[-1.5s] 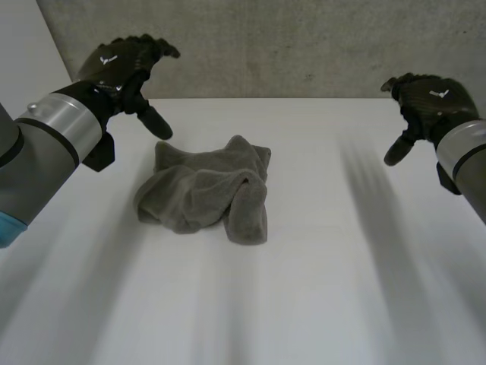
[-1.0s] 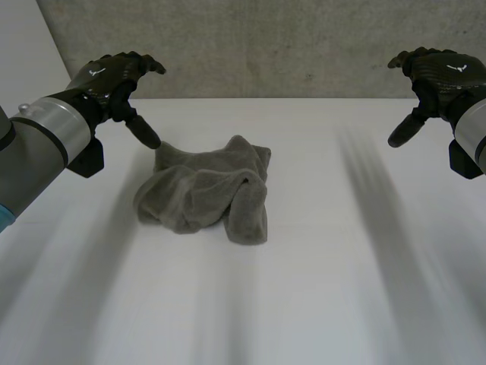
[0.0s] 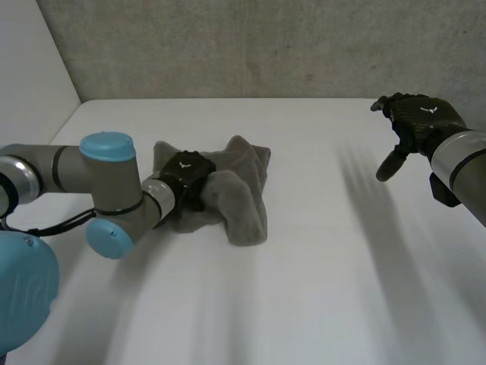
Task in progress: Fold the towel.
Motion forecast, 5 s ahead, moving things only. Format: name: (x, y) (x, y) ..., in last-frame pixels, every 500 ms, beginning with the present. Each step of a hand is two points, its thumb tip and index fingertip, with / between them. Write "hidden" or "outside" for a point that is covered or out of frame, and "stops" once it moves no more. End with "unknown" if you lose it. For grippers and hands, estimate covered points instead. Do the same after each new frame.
grey towel: (212, 190) (243, 221) (275, 252) (282, 259) (267, 242) (252, 236) (248, 239) (247, 228) (251, 230) (249, 222) (240, 195)
left robot hand: (200, 208)/(213, 176) (204, 228)/(223, 183) (207, 249)/(233, 189) (212, 265)/(232, 230) (198, 193)/(210, 172) (171, 174)/(179, 156) (167, 198)/(177, 179) (163, 201)/(173, 182) (165, 196)/(176, 177) (170, 170)/(183, 153) (151, 167)/(160, 148)
right robot hand: (380, 177)/(373, 109) (383, 196)/(365, 126) (386, 215)/(357, 143) (359, 308)/(318, 230) (307, 337)/(271, 256) (294, 299)/(271, 252) (292, 252)/(272, 227) (286, 185)/(261, 147) (291, 226)/(258, 158) (259, 319)/(234, 246) (299, 179)/(283, 154)

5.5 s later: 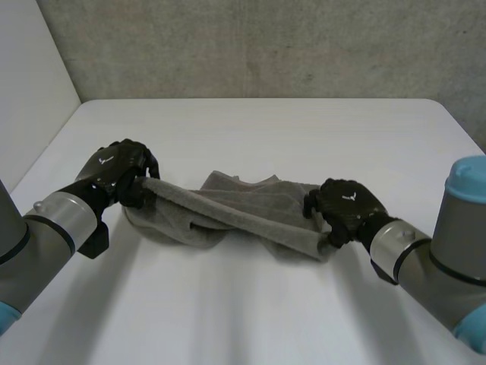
grey towel: (235, 213) (241, 218) (238, 124) (238, 105) (233, 188) (230, 207) (236, 205) (242, 203) (249, 200) (247, 186) (232, 68)
left robot hand: (145, 200)/(155, 182) (145, 200)/(155, 182) (127, 90)/(136, 72) (127, 84)/(137, 63) (139, 207)/(152, 184) (133, 225)/(145, 205) (132, 228)/(143, 208) (132, 232)/(143, 213) (132, 236)/(143, 218) (86, 177)/(99, 158) outside
right robot hand: (328, 241)/(307, 214) (325, 269)/(305, 243) outside (336, 132)/(317, 108) (330, 224)/(306, 196) (339, 251)/(319, 229) (359, 238)/(343, 218) (381, 219)/(367, 200) (403, 201)/(392, 183) (415, 181)/(400, 164) outside

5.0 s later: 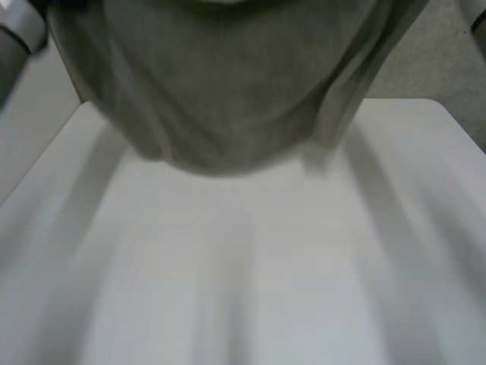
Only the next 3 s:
grey towel: (232, 68) (243, 135) (257, 172) (262, 183) (263, 183) (263, 187) (262, 189)
left robot hand: outside (110, 135)/(121, 119) (116, 158)/(129, 141) (134, 159)/(147, 140) (152, 159)/(165, 132) (146, 160)/(164, 109) (143, 190)/(164, 124)
right robot hand: outside (383, 138)/(368, 117) (401, 146)/(385, 126) (394, 155)/(378, 132) (381, 158)/(365, 135) (390, 161)/(371, 112) (401, 200)/(379, 146)

